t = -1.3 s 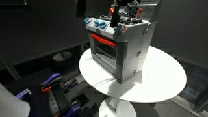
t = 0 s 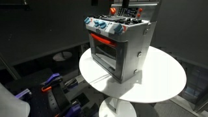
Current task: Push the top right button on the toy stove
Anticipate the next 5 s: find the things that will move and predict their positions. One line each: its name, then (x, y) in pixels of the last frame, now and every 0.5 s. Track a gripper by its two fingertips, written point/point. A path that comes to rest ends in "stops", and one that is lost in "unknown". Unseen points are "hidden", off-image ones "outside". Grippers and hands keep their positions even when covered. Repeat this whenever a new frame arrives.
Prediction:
black two-finger gripper: (95, 6)/(124, 9) (106, 3)/(132, 5) (118, 6)/(140, 6) (125, 7)/(146, 6) (133, 7)/(152, 6) (136, 9)/(153, 9) (137, 9)/(154, 9) (138, 10)/(154, 10) (139, 10)/(155, 11) (139, 11)/(155, 11) (137, 12)/(154, 13)

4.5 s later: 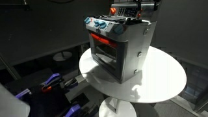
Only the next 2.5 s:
black two-finger gripper: (139, 10)/(155, 11) (137, 12)/(154, 13) (132, 9)/(150, 10) (125, 4)/(145, 4) (117, 3)/(138, 2) (112, 5)/(132, 5)

